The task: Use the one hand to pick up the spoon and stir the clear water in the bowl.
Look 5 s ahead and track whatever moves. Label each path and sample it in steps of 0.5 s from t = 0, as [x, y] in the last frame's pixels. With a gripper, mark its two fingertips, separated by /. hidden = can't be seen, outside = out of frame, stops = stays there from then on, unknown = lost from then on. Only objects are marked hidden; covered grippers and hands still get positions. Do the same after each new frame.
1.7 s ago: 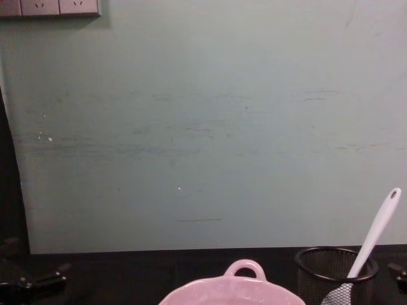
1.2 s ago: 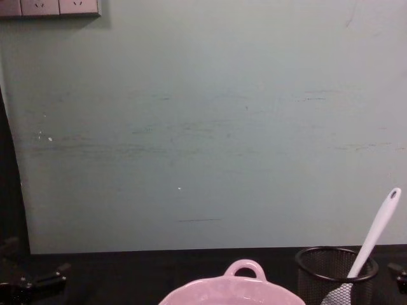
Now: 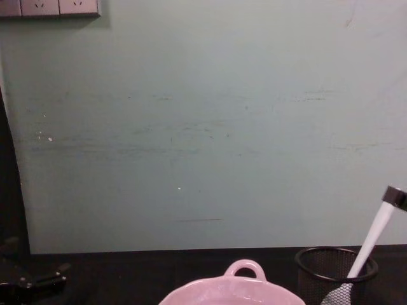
white silicone spoon: [362, 258] [362, 258] [361, 259] [360, 255] [356, 232] [347, 192] [341, 158] [342, 158] [319, 159] [235, 184] [215, 235]
robot's right gripper: [388, 193]/outside [371, 191]/[403, 214] [379, 201]/[396, 214] [384, 194]/[389, 198] [371, 164]/[376, 166] [342, 111]/[347, 111] [335, 77]/[340, 77] [336, 80]/[341, 80] [315, 73]/[320, 73] [213, 112]/[218, 111] [197, 173]/[202, 171]

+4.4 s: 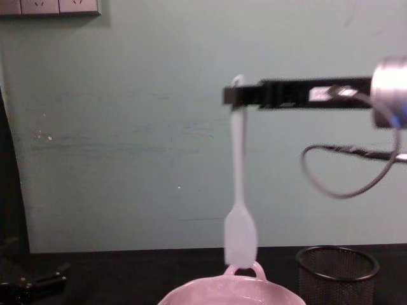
white silicone spoon: [239, 174] [219, 225] [209, 251] [227, 248] [242, 250] [225, 247] [207, 244] [247, 242] [245, 252] [216, 251] [236, 250]
robot's right gripper: [226, 97]/[231, 97] [198, 167]/[203, 165] [186, 178]/[191, 176] [218, 173]/[223, 172] [229, 184]/[234, 181] [189, 183]/[194, 181] [200, 172]/[205, 171] [247, 167]/[252, 167] [251, 178]/[256, 178] [217, 176]/[221, 176] [226, 173]/[231, 173]

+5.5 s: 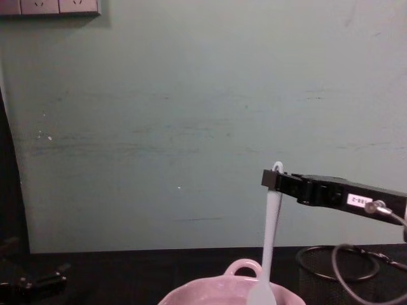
white silicone spoon: [268, 250] [244, 249] [220, 247] [251, 243] [262, 249] [223, 256] [208, 246] [237, 242] [255, 246] [230, 250] [217, 247]
robot's right gripper: [267, 177]/[272, 177] [241, 179]/[245, 178] [213, 175]/[218, 175] [251, 170]/[256, 170] [265, 177]/[270, 176] [218, 181]/[223, 180] [198, 173]/[203, 173] [237, 169]/[242, 168] [262, 173]/[266, 172] [223, 177]/[228, 176] [198, 173]/[203, 173]

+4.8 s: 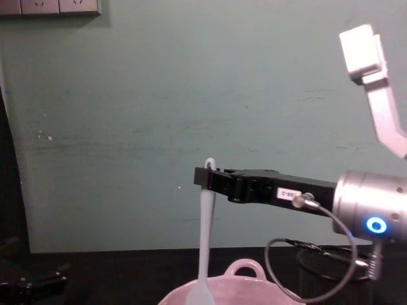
white silicone spoon: [204, 249] [236, 244] [244, 247] [220, 257] [209, 249] [247, 244] [241, 253] [218, 238] [253, 195] [338, 152] [341, 199]
robot's right gripper: [199, 174]/[204, 174] [224, 170]/[229, 170] [252, 174]/[257, 173] [209, 181]/[214, 180] [197, 177]/[202, 176] [245, 173]/[250, 172] [230, 183]/[235, 182] [206, 177]/[211, 175] [229, 87]/[235, 86] [320, 78]/[325, 76] [334, 131]/[339, 130]

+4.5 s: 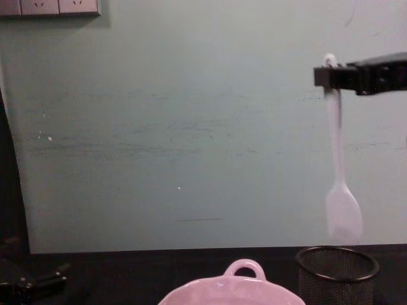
white silicone spoon: [338, 152] [341, 199] [346, 236] [353, 246] [352, 253] [354, 255] [360, 258] stops
robot's right gripper: [320, 78]/[325, 76] [334, 131]/[339, 130] [355, 167]/[359, 169] [368, 180]/[372, 182] [364, 188]/[368, 191] [362, 190]/[370, 195] [372, 203]/[397, 216] outside outside [376, 274]/outside [392, 260]/outside

